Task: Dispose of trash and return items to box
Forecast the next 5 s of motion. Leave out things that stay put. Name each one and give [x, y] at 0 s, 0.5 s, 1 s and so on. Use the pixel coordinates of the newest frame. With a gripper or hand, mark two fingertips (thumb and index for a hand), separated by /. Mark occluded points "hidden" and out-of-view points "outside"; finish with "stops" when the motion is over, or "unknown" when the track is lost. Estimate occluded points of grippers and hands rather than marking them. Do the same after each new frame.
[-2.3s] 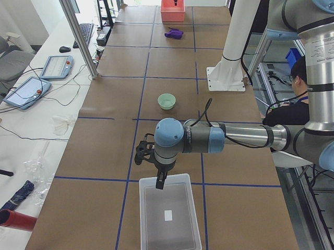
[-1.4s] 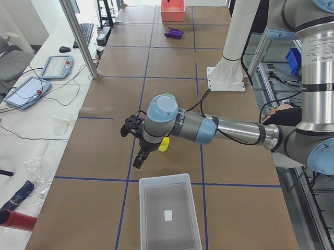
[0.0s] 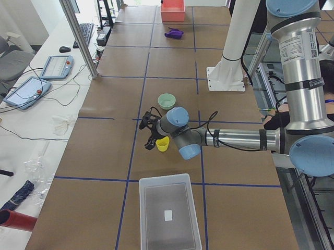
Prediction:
yellow cup: [163, 144] [163, 144] [163, 144] [164, 144] [161, 153] [154, 172] [155, 189] [160, 188] [158, 201] [156, 210] [155, 210]
person's hand: [269, 117]/[264, 121] [270, 116]/[264, 119] [270, 114]/[265, 116] [269, 112]/[264, 114] [272, 111]/[267, 112] [279, 110]/[274, 112] [278, 110]/[273, 111] [276, 111]/[270, 111] [276, 112]/[270, 112] stops
robot's left gripper: [146, 146]/[153, 132] [158, 148]/[159, 139] [160, 151]/[161, 144] [165, 146]/[165, 145] [160, 151]/[160, 151] [149, 177]/[149, 176] [151, 197]/[151, 196] [159, 192]/[160, 192] [160, 191]/[163, 187] [148, 174]/[159, 160] [139, 158]/[150, 145]
robot's right gripper: [162, 5]/[161, 1] [163, 5]/[162, 1] [163, 5]/[162, 1] [163, 5]/[162, 1] [164, 5]/[162, 1] [164, 5]/[162, 1] [164, 5]/[162, 1] [164, 6]/[162, 1] [164, 5]/[162, 1] [163, 5]/[162, 1] [163, 13]/[160, 9]

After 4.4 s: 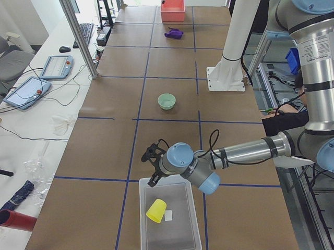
purple cloth: [174, 34] [174, 34] [174, 34] [174, 33] [173, 30] [172, 25] [172, 16] [172, 6] [173, 5] [173, 8] [174, 10]
person's hand: [276, 113]/[269, 113] [277, 112]/[271, 113] [279, 111]/[273, 113] [280, 111]/[275, 114] stops
robot's left gripper: [152, 181]/[161, 169] [141, 160]/[152, 146] [137, 156]/[148, 142] [137, 154]/[148, 141] [137, 154]/[148, 140] [137, 154]/[148, 140] [137, 153]/[148, 140] [137, 153]/[148, 139] [139, 144]/[149, 131] [143, 120]/[152, 109] [158, 110]/[163, 102]
robot's right gripper: [164, 5]/[162, 1] [163, 9]/[161, 5] [164, 28]/[163, 23] [173, 37]/[172, 31] [174, 35]/[174, 33] [171, 17]/[170, 16] outside outside outside outside outside

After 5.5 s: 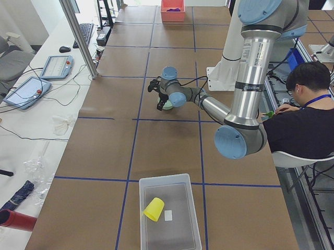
light green bowl: [166, 101] [166, 101] [159, 109] [150, 117] [145, 130] [158, 162] [169, 190] [173, 202] [173, 204] stops
robot's left gripper: [160, 111]/[165, 103] [162, 109]/[165, 105] [163, 106]/[163, 106] [150, 104]/[150, 104] [132, 130]/[132, 130] [137, 172]/[137, 172] [160, 194]/[160, 193] [164, 205]/[165, 205] [153, 199]/[165, 186] [146, 170]/[154, 154] [160, 176]/[163, 158]

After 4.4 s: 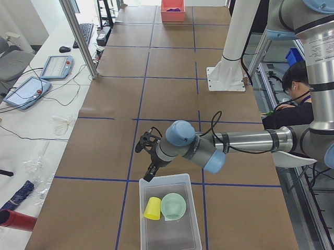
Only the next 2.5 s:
robot's left gripper: [146, 178]/[156, 161] [155, 172]/[160, 154] [169, 183]/[170, 164] [167, 183]/[168, 164] stops
robot's right gripper: outside outside [167, 4]/[167, 0] [170, 6]/[169, 2] stops

